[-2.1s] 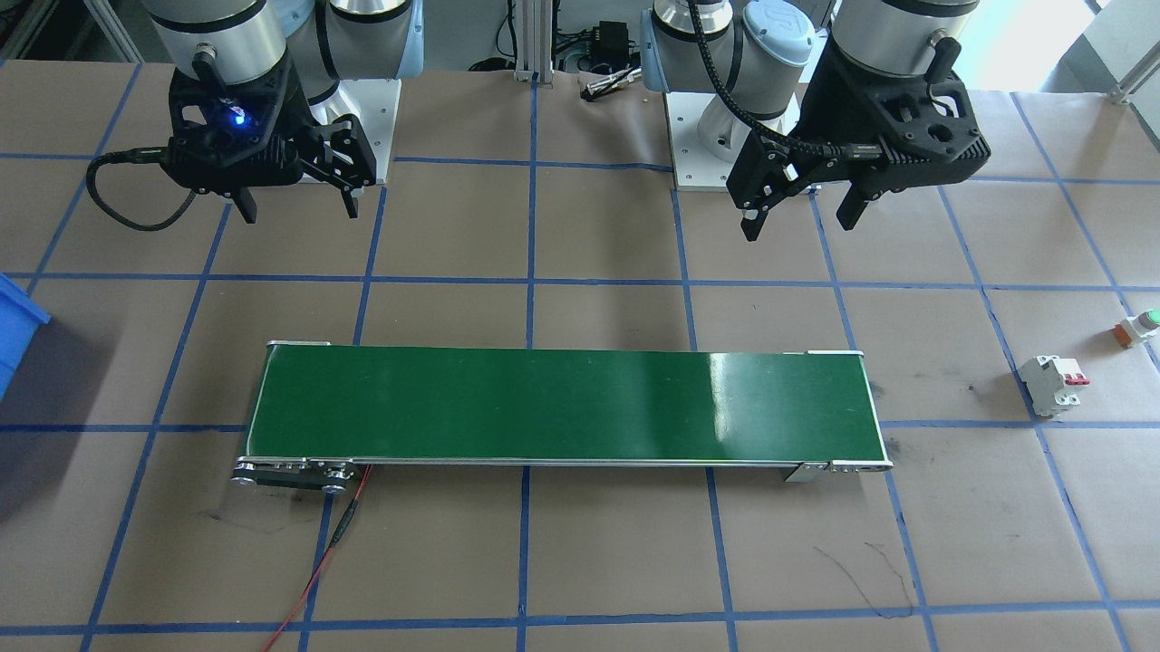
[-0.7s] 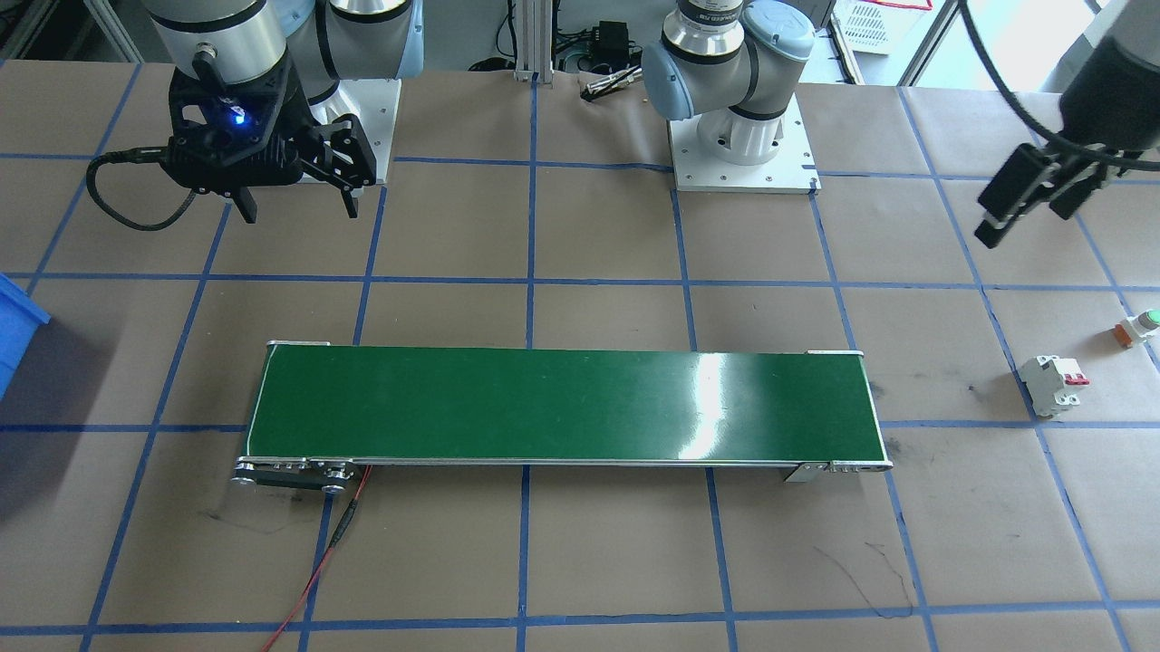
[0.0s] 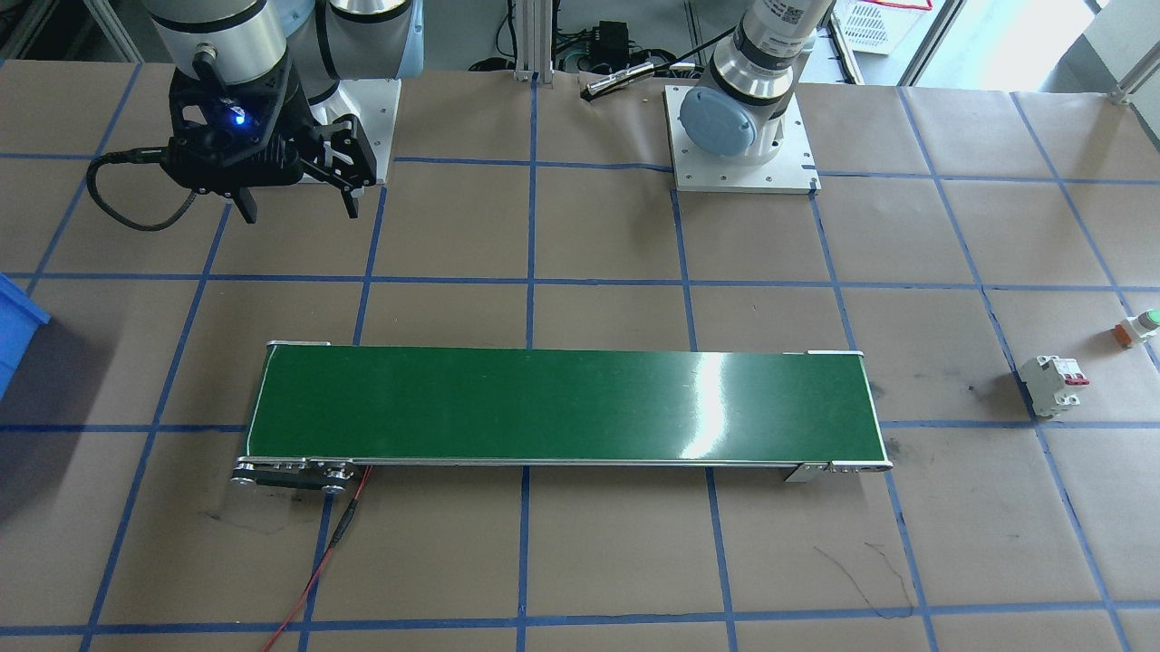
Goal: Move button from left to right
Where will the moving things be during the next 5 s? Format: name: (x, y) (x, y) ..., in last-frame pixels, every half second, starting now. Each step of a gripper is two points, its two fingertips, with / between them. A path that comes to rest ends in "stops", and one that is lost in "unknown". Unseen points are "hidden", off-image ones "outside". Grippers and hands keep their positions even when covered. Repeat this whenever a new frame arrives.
right gripper: outside outside outside (1147, 325)/(1146, 306) (1129, 333)/(1135, 311) (1119, 339)/(1129, 316) (1125, 340)/(1133, 319) outside outside outside outside

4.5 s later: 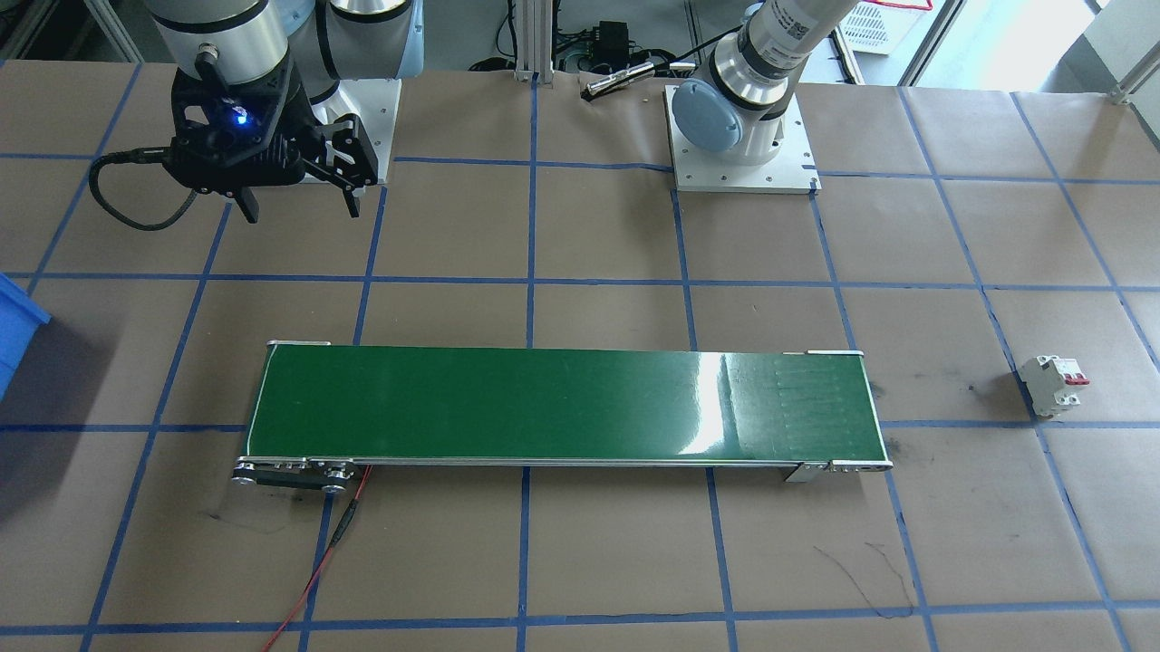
green push button with white and orange base: hidden hidden hidden (899, 370) (867, 380) (834, 389) (806, 395) (780, 399) (746, 400) (707, 400) (668, 398)
left gripper: (254, 221)/(355, 216) (254, 221)/(355, 216) (254, 221)/(355, 216) (254, 221)/(355, 216) (254, 221)/(355, 216) (254, 221)/(355, 216) (254, 223)/(355, 217) (254, 225)/(355, 220) (273, 250)/(365, 246) (297, 287)/(378, 285) (313, 325)/(389, 323)
right gripper: outside outside outside (903, 388)/(914, 357) (873, 397)/(881, 366) (844, 406)/(848, 375) (835, 413)/(837, 373) (841, 418)/(838, 364) (863, 415)/(930, 378) (873, 380)/(1002, 364) (852, 306)/(973, 289)

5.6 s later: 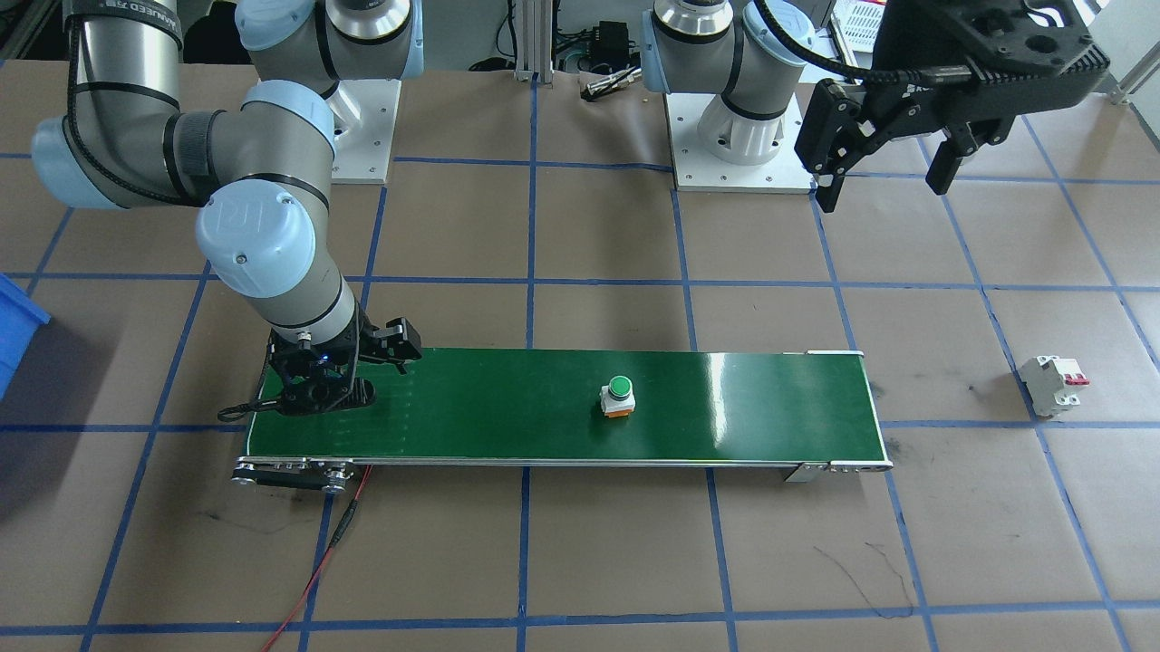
green push button with white and orange base: (618, 397) (581, 396) (544, 395) (501, 395) (454, 395) (416, 395) (374, 397) (326, 403) hidden hidden hidden
left gripper: (333, 373)/(402, 371) (333, 378)/(399, 371) (333, 382)/(396, 370) (336, 386)/(399, 374) (340, 390)/(407, 382) (350, 392)/(417, 384) (344, 396)/(403, 389) (307, 403)/(345, 397) outside outside outside
right gripper: (826, 210)/(937, 192) (806, 209)/(916, 199) (785, 209)/(894, 205) (774, 208)/(882, 209) stops

